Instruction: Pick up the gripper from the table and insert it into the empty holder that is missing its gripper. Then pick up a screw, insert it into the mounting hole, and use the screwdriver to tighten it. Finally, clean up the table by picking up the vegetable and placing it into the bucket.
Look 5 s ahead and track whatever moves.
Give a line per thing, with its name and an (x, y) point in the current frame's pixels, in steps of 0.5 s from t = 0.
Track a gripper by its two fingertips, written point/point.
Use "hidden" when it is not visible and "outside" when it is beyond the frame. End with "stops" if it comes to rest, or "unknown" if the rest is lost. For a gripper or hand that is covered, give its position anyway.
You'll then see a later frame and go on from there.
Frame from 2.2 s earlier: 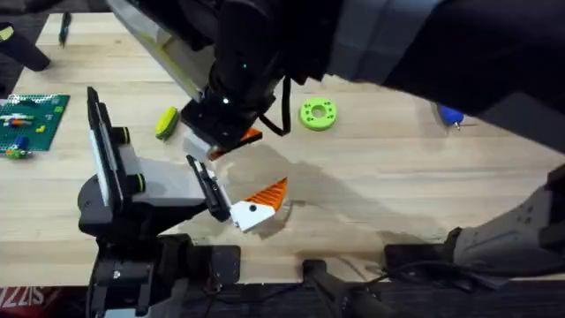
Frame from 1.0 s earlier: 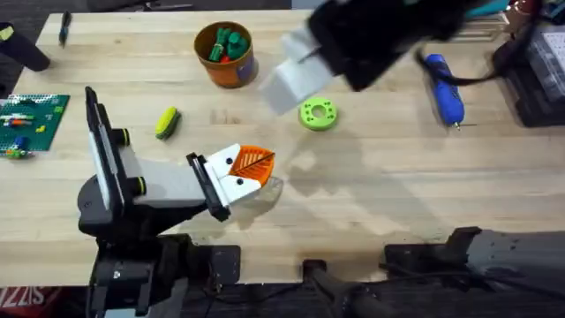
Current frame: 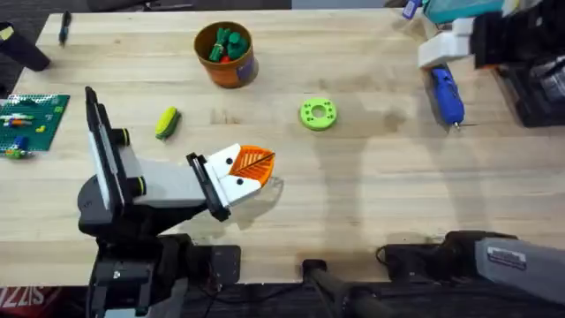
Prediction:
blue electric screwdriver: (445, 90) (445, 90) (445, 90) (445, 90) (445, 90) (450, 85) (464, 73) (477, 61) (487, 77) (463, 84) (419, 73)
right gripper: (422, 64)/(445, 68) (418, 72)/(450, 73) (415, 80)/(455, 78) (414, 85)/(458, 80) (422, 86)/(456, 80) (432, 78)/(457, 75) (445, 60)/(463, 61) (458, 41)/(470, 48) (466, 55)/(475, 62) (442, 69)/(454, 68) (398, 68)/(416, 57)

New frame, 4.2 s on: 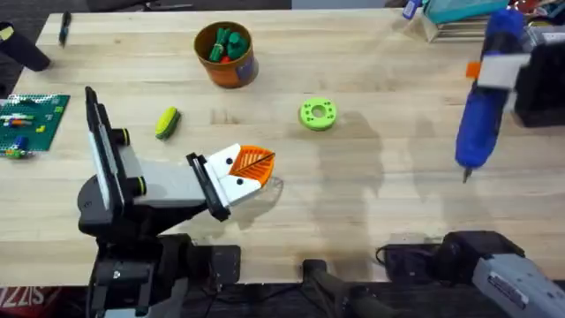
blue electric screwdriver: (489, 90) (446, 79) (402, 69) (353, 60) (280, 60) (224, 65) (199, 76) (186, 79) (185, 82) stops
right gripper: (468, 69)/(478, 75) (424, 68)/(439, 64) (380, 68)/(400, 52) (330, 65)/(354, 41) (257, 56)/(278, 32) (203, 65)/(222, 35) (180, 93)/(198, 54) (168, 93)/(183, 56) (168, 95)/(181, 59) stops

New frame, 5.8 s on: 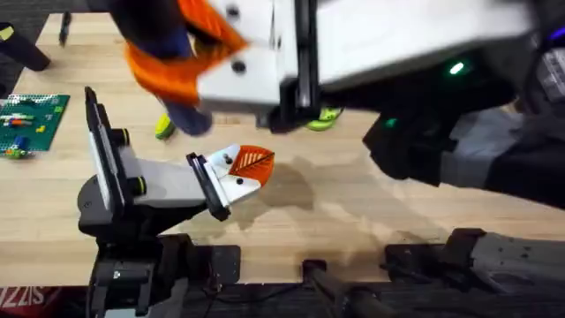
blue electric screwdriver: (161, 46) (234, 28) (304, 16) (349, 29) (355, 59) (355, 65) stops
left gripper: (274, 153)/(275, 155) (274, 153)/(275, 155) (274, 153)/(275, 155) (274, 153)/(275, 155) (274, 153)/(275, 155) (270, 147)/(278, 162) (258, 132)/(283, 171) (229, 117)/(262, 137) (183, 126)/(221, 109) (182, 143)/(220, 115) (149, 116)/(195, 107)
right gripper: (126, 48)/(150, 9) (204, 24)/(219, 4) (284, 23)/(295, 5) (340, 45)/(346, 22) (349, 72)/(348, 46) (345, 75)/(343, 51) (347, 63)/(347, 53) (375, 49)/(375, 40) (398, 55)/(401, 43) (397, 79)/(399, 69) (407, 73)/(410, 61)

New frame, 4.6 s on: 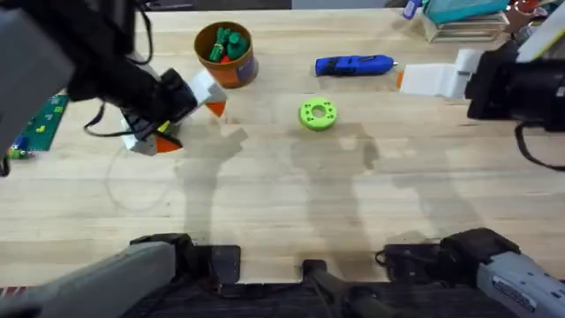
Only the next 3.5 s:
yellow and green toy corn: (168, 123) (168, 123) (168, 123) (168, 123) (169, 122) (183, 92) (197, 63) (208, 39)
left gripper: (182, 147)/(220, 117) (140, 109)/(189, 104) (115, 102)/(169, 105) (150, 118)/(190, 124) (162, 118)/(184, 124) (173, 90)/(200, 92) (184, 61)/(216, 61) (193, 38)/(229, 36)
right gripper: (397, 84)/(399, 74) (410, 70)/(412, 57) (410, 69)/(412, 57) stops

